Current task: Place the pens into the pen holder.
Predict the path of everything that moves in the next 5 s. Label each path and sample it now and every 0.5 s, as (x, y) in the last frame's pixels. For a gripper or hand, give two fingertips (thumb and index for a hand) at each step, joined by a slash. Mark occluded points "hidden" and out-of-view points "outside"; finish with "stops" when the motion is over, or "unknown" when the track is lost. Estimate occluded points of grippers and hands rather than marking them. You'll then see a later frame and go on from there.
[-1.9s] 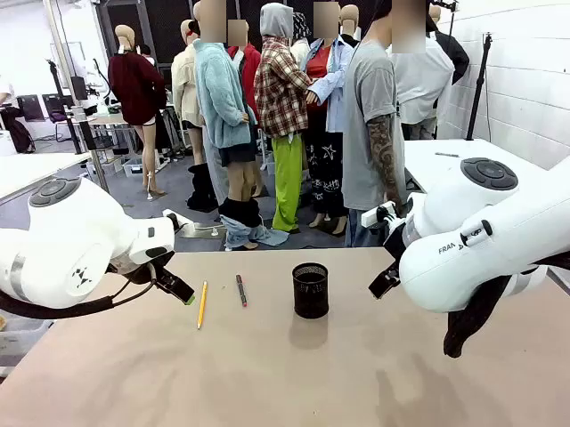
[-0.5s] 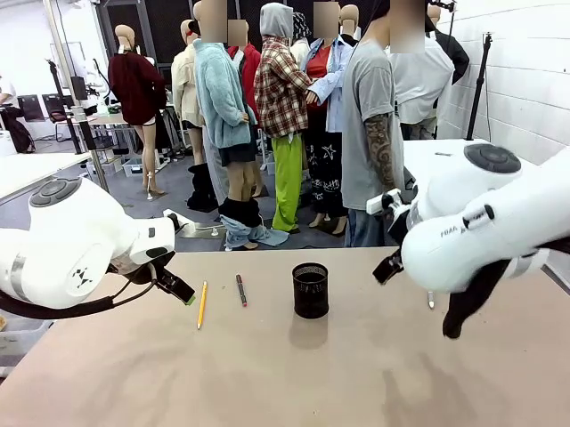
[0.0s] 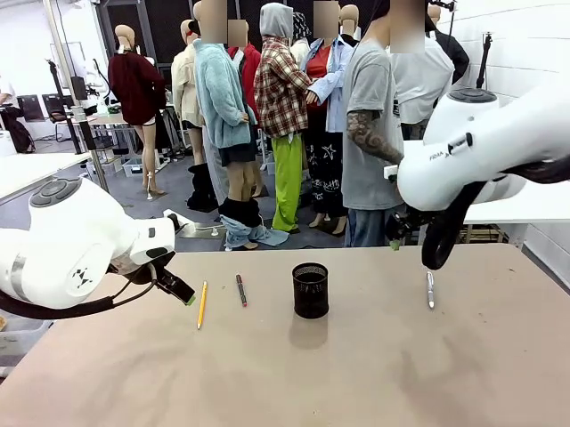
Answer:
silver pen: (430, 290) (430, 290) (430, 290) (430, 290) (430, 290) (430, 291) (430, 293) (416, 286) (382, 266) (348, 246) (322, 233)
hand on the left: outside outside outside outside (463, 144)/(470, 149) (458, 138)/(464, 143) (450, 129)/(453, 134) (444, 123)/(446, 129) outside outside outside
robot's right gripper: (428, 238)/(395, 248) (444, 255)/(408, 260) (449, 265)/(413, 269) (453, 276)/(416, 277) (448, 287)/(411, 286) (444, 292)/(414, 291) (434, 291)/(424, 291) (425, 291)/(421, 291) (409, 263)/(407, 264) (351, 242)/(350, 244) (327, 237)/(326, 238)

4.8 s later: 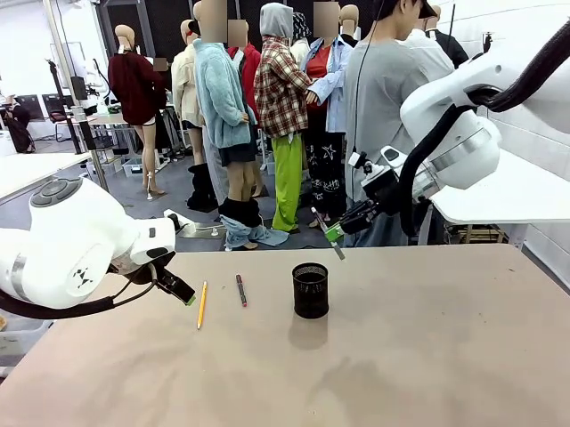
silver pen: (328, 234) (314, 233) (300, 231) (302, 246) (305, 261) (306, 284) stops
hand on the left: outside outside outside outside outside outside outside (468, 161)/(467, 169) (470, 162)/(469, 169) (463, 133)/(466, 139) (453, 116)/(458, 123)
hand on the right: outside outside outside (458, 134)/(462, 139) outside outside outside (440, 117)/(441, 124) (439, 115)/(441, 122) (439, 114)/(442, 121) (438, 117)/(442, 126)
robot's left gripper: (191, 301)/(164, 284) (191, 301)/(164, 284) (191, 301)/(164, 284) (191, 301)/(164, 284) (191, 301)/(164, 284) (191, 301)/(164, 284) (191, 301)/(164, 284) (191, 301)/(165, 284) (191, 301)/(165, 284) (192, 300)/(165, 283) (202, 276)/(171, 270)
robot's right gripper: (328, 238)/(328, 239) (322, 235)/(322, 236) (298, 235)/(299, 236) (300, 248)/(301, 249) (304, 263)/(305, 264) (301, 268)/(303, 271) (328, 248)/(331, 254) (392, 236)/(383, 237) (426, 252)/(409, 248) (464, 248)/(441, 247) (459, 247)/(435, 245)

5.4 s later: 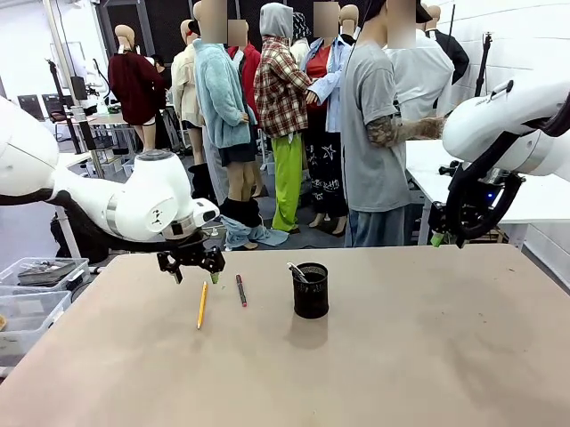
yellow pencil: (202, 305) (202, 305) (202, 305) (202, 305) (201, 305) (194, 308) (192, 308) (194, 294) (222, 275) (249, 258) (233, 247)
yellow pencil: hidden hidden (417, 127) (376, 134) (345, 133) (319, 140) (300, 145) (268, 156) (262, 162) (278, 171) (303, 192)
black pen: hidden hidden (410, 127) (375, 133) (342, 138) (316, 147) (299, 153) (269, 163) (262, 171) (275, 183) (298, 206)
hand on the left: (448, 120)/(452, 127) (436, 122)/(440, 129) (414, 128)/(419, 135) (378, 131)/(381, 137) (345, 133)/(350, 139) (320, 141)/(325, 148) (306, 146)/(310, 154) (276, 157)/(281, 166) (270, 163)/(274, 173) (284, 176)/(287, 187) (308, 201)/(311, 214)
hand on the right: (436, 122)/(440, 132) (427, 126)/(428, 136) (409, 130)/(406, 140) (374, 131)/(363, 139) (342, 132)/(333, 141) (319, 144)/(313, 154) (307, 165)/(308, 176) (282, 173)/(281, 184) (275, 182)/(278, 195) (288, 190)/(291, 204) (312, 195)/(312, 210)
robot's left gripper: (215, 281)/(182, 280) (211, 285)/(178, 284) (211, 295)/(178, 295) (213, 301)/(182, 300) (208, 301)/(191, 300) (202, 303)/(197, 303) (197, 307)/(191, 307) (202, 289)/(197, 288) (247, 268)/(244, 266) (255, 255)/(254, 253) (255, 254)/(254, 251)

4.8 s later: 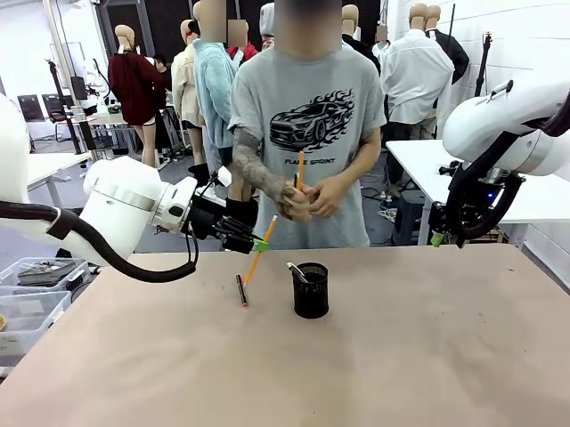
yellow pencil: (260, 251) (192, 241) (124, 232) (135, 217) (216, 208) (233, 210) (269, 213) (299, 218) (305, 233) (307, 243) (317, 264)
yellow pencil: (300, 179) (306, 212) (312, 246) (317, 279) (322, 276) stops
black pen: (296, 194) (301, 224) (306, 254) (309, 277) stops
hand on the left: (305, 191)/(309, 203) (312, 217)/(313, 231) (319, 242)/(317, 258) (308, 234)/(291, 252) (255, 235)/(251, 242) (250, 249)/(246, 259) (255, 249)/(251, 259) (261, 249)/(257, 260) (267, 250)/(264, 261) stops
hand on the right: (307, 193)/(308, 209) (318, 198)/(317, 211) (329, 203)/(325, 214) (335, 214)/(334, 223) (352, 245)/(358, 255) (356, 245)/(360, 255) (361, 245)/(365, 255) (365, 245)/(370, 256) stops
robot's left gripper: (267, 249)/(267, 246) (196, 260)/(197, 256) (97, 222)/(98, 218) (142, 211)/(143, 207) (229, 205)/(229, 202) (242, 211)/(242, 208) (287, 212)/(287, 209) (304, 214)/(304, 212) (312, 230)/(313, 228) (312, 242)/(313, 240) (314, 247)/(314, 245)

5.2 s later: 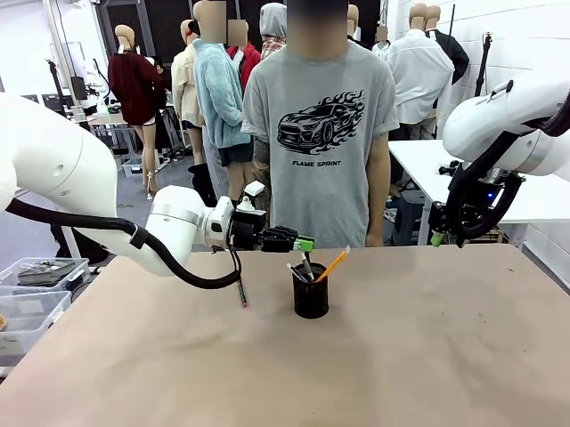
robot's left gripper: (313, 248)/(315, 244) (308, 239)/(312, 229) (278, 205)/(274, 193) (232, 205)/(214, 197) (178, 213)/(153, 208) (203, 228)/(178, 226) (222, 248)/(199, 248) (245, 275)/(223, 275) (246, 282)/(224, 281) (245, 283)/(224, 282) (240, 286)/(232, 285)

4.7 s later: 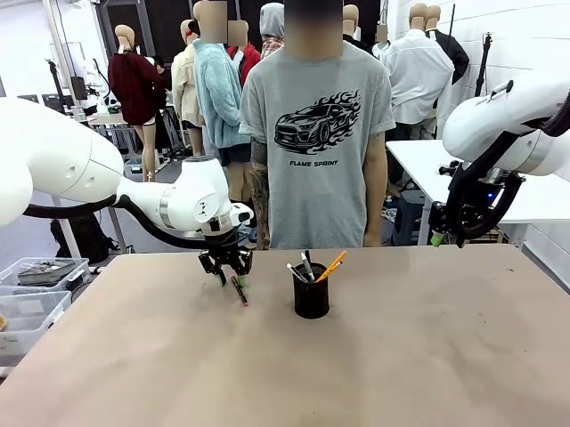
black pen with pink end: (240, 291) (231, 294) (231, 292) (248, 261) (267, 244) (288, 237) (304, 238) (311, 242) (313, 247) (313, 254) (312, 262)
robot's left gripper: (242, 285)/(225, 284) (239, 286)/(235, 285) (239, 286)/(235, 285) (257, 251)/(253, 250) (279, 233)/(277, 232) (297, 225)/(296, 224) (313, 228)/(312, 226) (319, 229)/(318, 227) (320, 232)/(319, 231) (319, 241)/(318, 240) (322, 252)/(321, 250)

